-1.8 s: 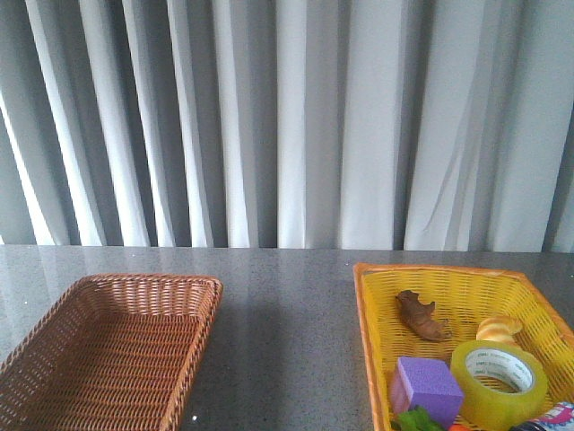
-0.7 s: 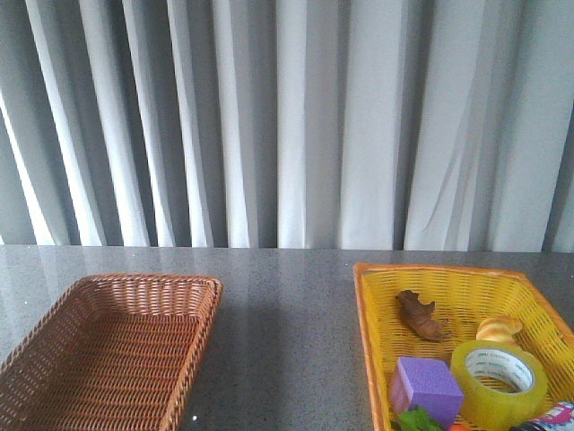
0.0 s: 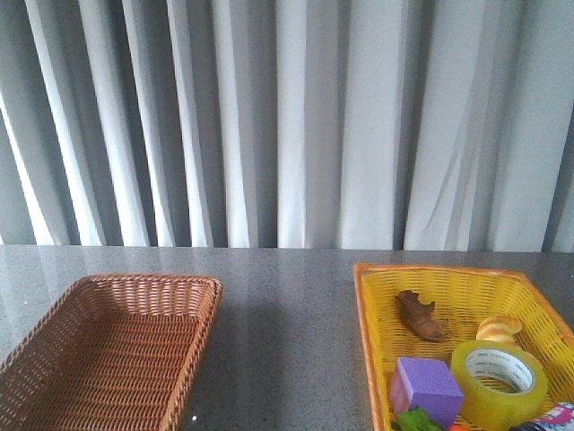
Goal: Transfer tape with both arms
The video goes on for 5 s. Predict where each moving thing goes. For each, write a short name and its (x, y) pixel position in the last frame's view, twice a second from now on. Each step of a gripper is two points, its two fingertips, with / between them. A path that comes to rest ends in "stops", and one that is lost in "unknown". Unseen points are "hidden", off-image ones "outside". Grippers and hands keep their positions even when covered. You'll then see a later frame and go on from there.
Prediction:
yellow tape roll: (499, 384) (499, 384) (499, 384) (499, 384) (499, 384) (499, 384) (499, 384) (499, 384) (499, 384) (499, 384) (504, 365)
robot's right gripper: outside outside (558, 217)/(558, 217) (558, 222)/(559, 222) (556, 245)/(572, 243) (519, 261)/outside (497, 322)/(553, 317) (515, 358)/(569, 364) (510, 378)/(557, 384) (528, 386)/(545, 388) (540, 373)/(557, 374)

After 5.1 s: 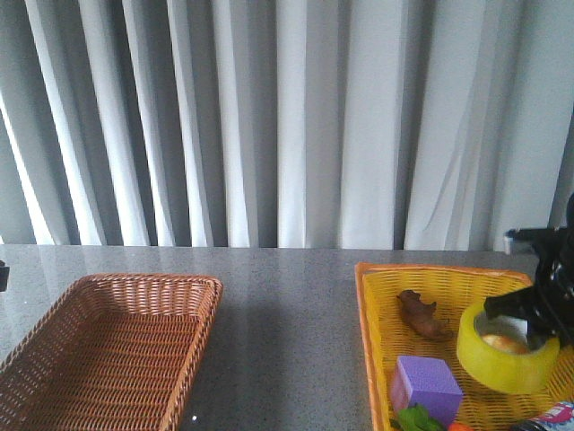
yellow tape roll: (508, 347) (372, 264) (302, 346) (285, 377) (281, 388) stops
robot's left gripper: outside outside outside outside outside outside outside/(45, 264) (70, 228)/(119, 235) (215, 260)/(254, 272) (240, 338)/(276, 353) (244, 368)/(280, 382)
robot's right gripper: (539, 346)/(556, 347) (392, 251)/(406, 248) (312, 334)/(325, 329) (309, 362)/(321, 356) (292, 364)/(315, 353) (315, 229)/(347, 219) outside outside outside stops

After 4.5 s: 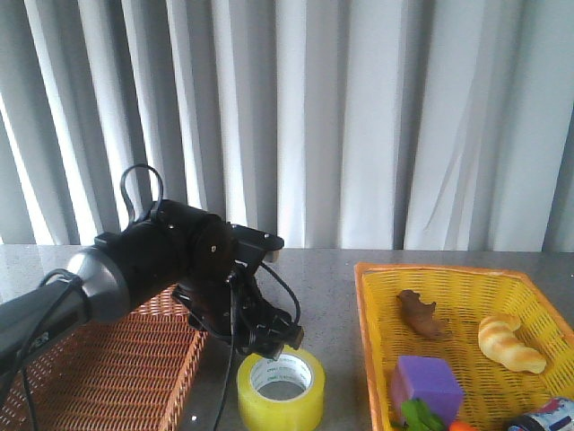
yellow tape roll: (281, 390) (283, 391) (285, 392) (272, 382) (208, 331) (143, 279) (111, 282) (119, 338) (122, 357) stops
robot's left gripper: (239, 338)/(276, 353) (244, 368)/(280, 382) (250, 381)/(274, 389) (257, 375)/(269, 379) (258, 246)/(272, 249) (63, 160)/(80, 160) (79, 283)/(94, 284) (87, 338)/(101, 339) (88, 349)/(102, 350) (77, 338)/(114, 340) (23, 154)/(63, 152)

